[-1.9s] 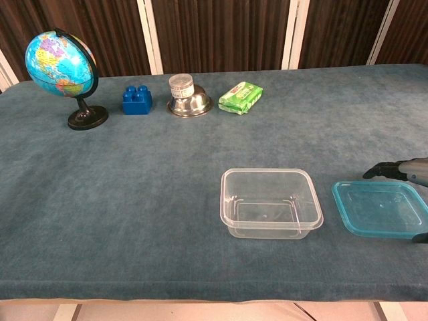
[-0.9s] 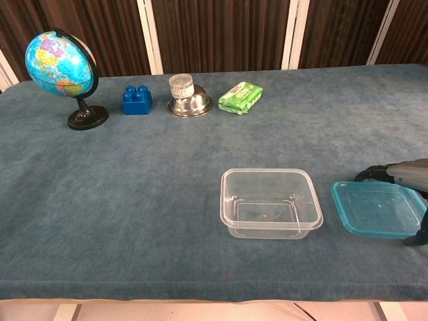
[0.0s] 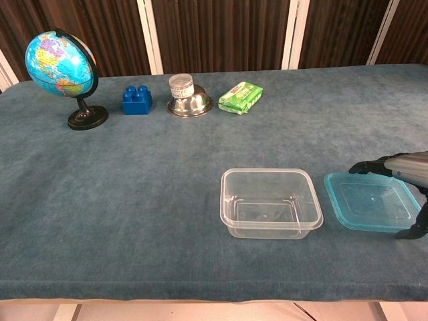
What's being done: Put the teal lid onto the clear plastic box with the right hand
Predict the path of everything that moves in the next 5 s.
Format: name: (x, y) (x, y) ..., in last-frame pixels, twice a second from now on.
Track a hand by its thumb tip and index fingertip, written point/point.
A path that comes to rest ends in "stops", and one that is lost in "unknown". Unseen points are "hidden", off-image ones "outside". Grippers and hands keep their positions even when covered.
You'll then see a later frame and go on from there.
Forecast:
teal plastic lid: (374, 203) (368, 195) (336, 173) (287, 176) (268, 186) (269, 190) (273, 188) (274, 188) (273, 192) (271, 195) (270, 197)
right robot hand: (395, 236)/(348, 171) (386, 229)/(344, 165) (352, 210)/(313, 141) (301, 212)/(270, 143) (278, 222)/(253, 153) (279, 227)/(252, 157) (284, 224)/(257, 156) (286, 225)/(259, 157) (285, 229)/(258, 160) (283, 231)/(255, 163) (283, 234)/(253, 165)

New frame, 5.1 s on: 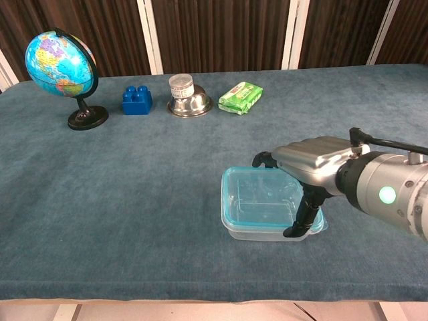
right robot hand: (283, 234)/(253, 166) (286, 234)/(254, 166) (288, 235)/(252, 164) (288, 232)/(251, 162) (291, 235)/(252, 165) (291, 236)/(251, 166) (294, 236)/(251, 165) (319, 228)/(263, 155) (339, 243)/(290, 195) (358, 255)/(307, 208) (361, 262)/(310, 215)

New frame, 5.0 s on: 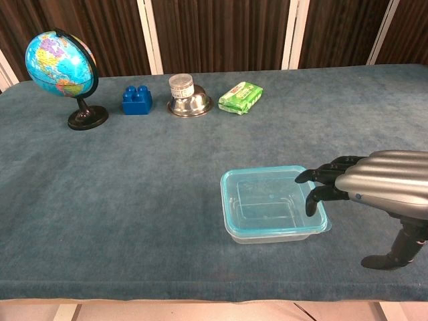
right robot hand: (361, 262)/(310, 215) (358, 260)/(310, 215) (350, 235)/(303, 188) (326, 222)/(287, 177) (324, 220)/(287, 177) (322, 220)/(286, 180) (312, 200)/(276, 157) (264, 206)/(244, 175) (254, 212)/(240, 185) (255, 217)/(241, 189) (253, 219)/(243, 192)

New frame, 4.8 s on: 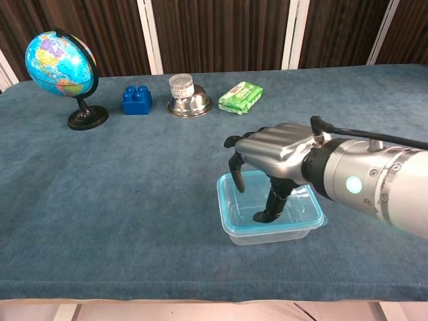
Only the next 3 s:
right robot hand: (253, 218)/(242, 191) (253, 219)/(243, 193) (253, 221)/(244, 194) (253, 223)/(246, 196) (262, 209)/(252, 180) (314, 186)/(286, 132) (392, 182)/(343, 89)

